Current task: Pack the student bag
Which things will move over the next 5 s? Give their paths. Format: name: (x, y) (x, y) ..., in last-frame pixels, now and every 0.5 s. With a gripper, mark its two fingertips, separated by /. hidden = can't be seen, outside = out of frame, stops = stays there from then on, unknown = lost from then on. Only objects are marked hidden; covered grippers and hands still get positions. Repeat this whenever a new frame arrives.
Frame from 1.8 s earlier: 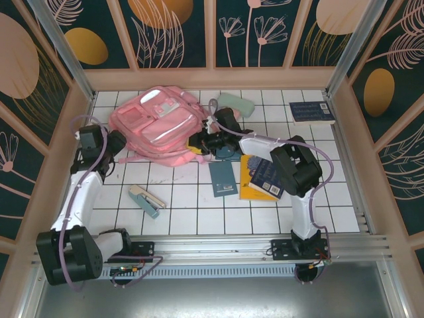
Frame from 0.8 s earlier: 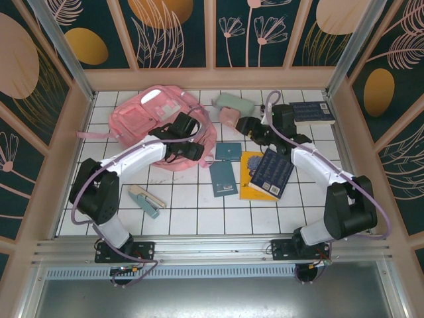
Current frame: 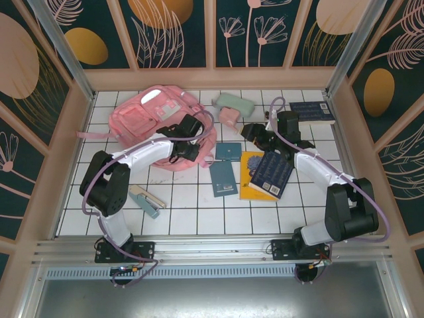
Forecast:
pink backpack: (162, 127) (162, 127) (162, 126) (161, 125) (160, 127) (152, 129) (143, 138) (147, 137) (155, 139) stops
dark blue book: (272, 174) (272, 174) (272, 174) (272, 174) (272, 174) (272, 174) (272, 174) (271, 174) (270, 173) (266, 171) (262, 169)
robot's left gripper: (188, 150)/(191, 152) (189, 152)/(189, 152) (185, 140)/(185, 140) (184, 139)/(185, 139) (178, 128)/(178, 128) (155, 115)/(156, 115) (162, 124)/(163, 124) (184, 130)/(184, 130) (188, 133)/(189, 133) stops
robot's right gripper: (241, 131)/(248, 136) (241, 132)/(247, 137) (208, 144)/(216, 148) (193, 140)/(201, 144) (199, 151)/(207, 154) (198, 136)/(208, 138) (255, 113)/(267, 121) (287, 146)/(298, 161) (281, 163)/(288, 178) (275, 166)/(278, 171) (276, 160)/(282, 168)

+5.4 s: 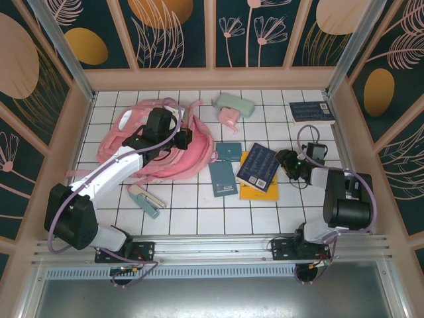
dark blue book: (259, 168) (255, 166) (252, 165) (248, 164) (238, 162) (229, 160) (223, 159) (223, 160) (232, 145) (214, 136) (178, 134)
yellow book: (258, 176) (257, 175) (256, 175) (254, 174) (247, 172) (239, 171) (235, 170) stops
teal notebook: (223, 178) (223, 179) (222, 179) (222, 180) (214, 178) (206, 176) (201, 176) stops
robot's left gripper: (190, 134)/(191, 134) (191, 134)/(192, 134) (192, 135)/(192, 135) (192, 135)/(192, 136) (193, 136)/(193, 136) (196, 140)/(196, 140) (198, 142)/(199, 142) (199, 143)/(199, 143) (182, 127)/(183, 127) (169, 120)/(169, 120) (164, 117)/(164, 117)
robot's right gripper: (276, 156)/(281, 165) (270, 152)/(272, 156) (262, 147)/(265, 149) (257, 144)/(267, 150) (257, 157)/(268, 163) (240, 154)/(250, 159) (230, 150)/(236, 157) (226, 152)/(230, 155) (237, 143)/(239, 144) (228, 119)/(230, 120) (181, 130)/(182, 131)

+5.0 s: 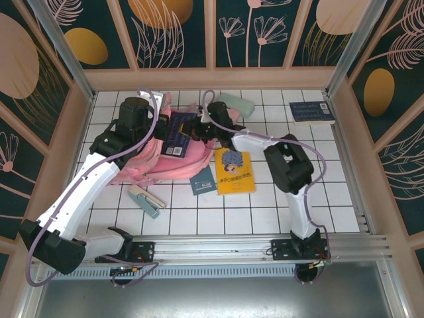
pink backpack: (159, 142) (158, 142) (157, 142) (145, 139) (129, 138) (124, 140) stops
robot's left gripper: (164, 117)/(164, 117) (169, 118)/(169, 118) (165, 117)/(166, 117) (135, 113)/(135, 113) (122, 110)/(122, 110) (141, 128)/(147, 126) (180, 130)/(191, 129) (208, 160)/(219, 157) (214, 164)/(225, 160) stops
robot's right gripper: (180, 130)/(182, 131) (148, 128)/(150, 129) (142, 133)/(152, 140) (174, 109)/(187, 115) (215, 127)/(230, 133) (244, 152)/(260, 159) (242, 164)/(256, 171) (243, 165)/(257, 173) (243, 166)/(256, 174) (240, 161)/(250, 170) (239, 159)/(244, 167)

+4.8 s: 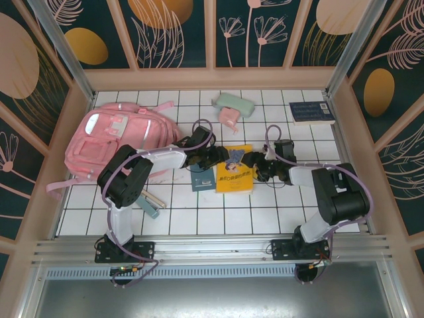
yellow book: (235, 168) (231, 169) (228, 169) (225, 168) (228, 167) (229, 165) (229, 164) (229, 162) (230, 152) (230, 143) (231, 139)
teal notebook: (203, 174) (200, 172) (198, 171) (195, 170) (195, 170) (196, 171) (199, 171) (201, 172) stops
robot's left gripper: (217, 164)/(227, 158) (221, 164)/(231, 159) (221, 165)/(231, 160) (219, 166)/(229, 162) (200, 157)/(211, 153) (208, 166)/(218, 161) (216, 167)/(221, 162) (216, 159)/(217, 158) (215, 148)/(216, 147) (216, 135)/(216, 134) (214, 137)/(215, 135)
robot's right gripper: (240, 161)/(247, 170) (237, 158)/(241, 166) (238, 164)/(242, 170) (241, 171)/(241, 171) (243, 168)/(244, 168) (244, 161)/(244, 162) (245, 160)/(245, 160) (247, 161)/(249, 165) (244, 152)/(250, 166) (236, 146)/(237, 162) (242, 137)/(240, 146)

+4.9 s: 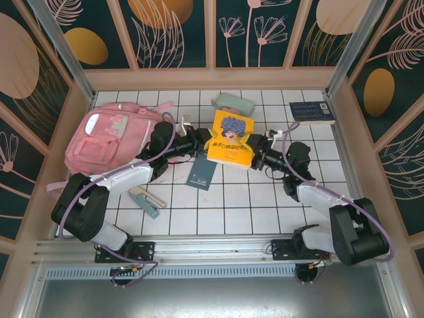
pink backpack: (124, 142) (124, 142) (124, 142) (124, 142) (124, 142) (124, 142) (131, 142) (149, 143) (155, 144) (161, 144) (165, 144)
yellow book: (231, 138) (231, 139) (234, 148) (237, 158) (237, 159) (237, 161) (233, 157) (221, 144) (188, 142) (172, 138) hidden
small teal wallet: (201, 144) (201, 144) (201, 144) (201, 144) (201, 144) (201, 144) (204, 144) (209, 144) (219, 143) hidden (219, 143)
robot's left gripper: (215, 137)/(215, 135) (214, 138)/(215, 137) (207, 139)/(214, 133) (163, 135)/(178, 134) (163, 144)/(173, 145) (167, 146)/(169, 146) (168, 137)/(168, 137) (158, 111)/(158, 111) (166, 115)/(167, 115) (174, 118)/(175, 118) (180, 113)/(181, 114)
robot's right gripper: (241, 139)/(239, 150) (240, 140)/(240, 145) (241, 144)/(241, 146) (243, 158)/(245, 159) (243, 160)/(245, 161) (243, 161)/(244, 162) (242, 160)/(244, 161) (227, 144)/(228, 145) (192, 134)/(194, 136) (178, 137)/(180, 139) (158, 140)/(160, 142)

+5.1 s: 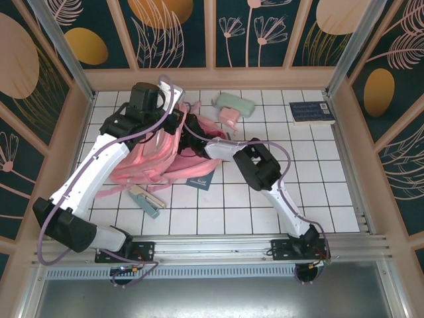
pink backpack: (166, 144) (161, 141) (157, 138) (149, 136) (139, 136) (129, 141) stops
yellow book: hidden hidden (160, 138) (144, 138) (132, 138) hidden hidden hidden hidden hidden hidden
dark blue book: (312, 113) (312, 113) (312, 113) (312, 113) (312, 113) (312, 113) (303, 115) (292, 118) (280, 124) (264, 144) (256, 156)
robot's left gripper: (181, 113)/(181, 113) (175, 110)/(175, 110) (146, 101)/(146, 101) (136, 107)/(136, 107) (116, 108)/(116, 108) (150, 129)/(158, 127) (155, 131)/(167, 128) (172, 125)/(184, 124) (187, 124)/(200, 123) (200, 124)/(211, 124) (218, 145)/(230, 144)
robot's right gripper: (156, 140)/(157, 142) (148, 131)/(156, 141) (167, 122)/(179, 133) (183, 112)/(193, 121) (214, 106)/(223, 115) (289, 84)/(300, 96) (305, 98)/(318, 108) (296, 106)/(309, 114) (264, 121)/(278, 126) (245, 148)/(259, 152) (274, 140)/(287, 150)

